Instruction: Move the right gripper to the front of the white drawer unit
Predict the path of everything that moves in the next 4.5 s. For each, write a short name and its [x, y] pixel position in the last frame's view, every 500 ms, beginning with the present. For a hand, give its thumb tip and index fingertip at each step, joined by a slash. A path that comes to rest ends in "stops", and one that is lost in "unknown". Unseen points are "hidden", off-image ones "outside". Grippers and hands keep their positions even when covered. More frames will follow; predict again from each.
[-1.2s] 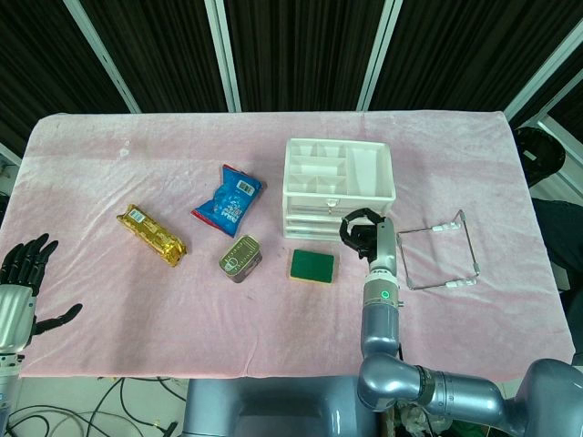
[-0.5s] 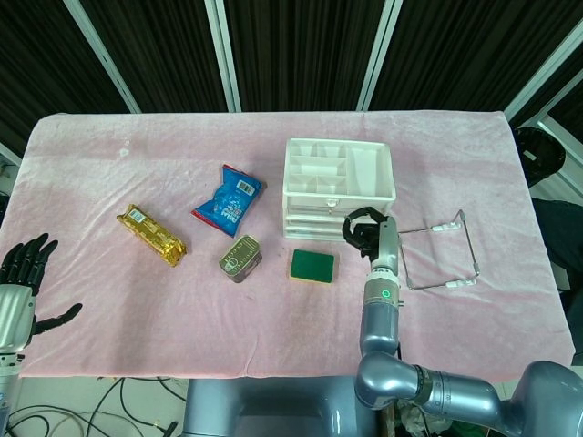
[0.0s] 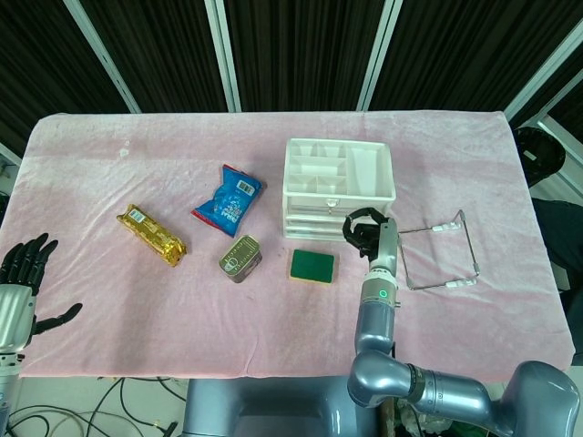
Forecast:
right robot hand: [348, 220]/[349, 217] [345, 219]/[347, 216] [339, 218]/[341, 215] [335, 217]/[337, 214] [334, 215]/[336, 212] [327, 219]/[329, 216] [320, 222]/[323, 218] [320, 220]/[322, 214] [314, 227]/[316, 219] [312, 237]/[313, 232]

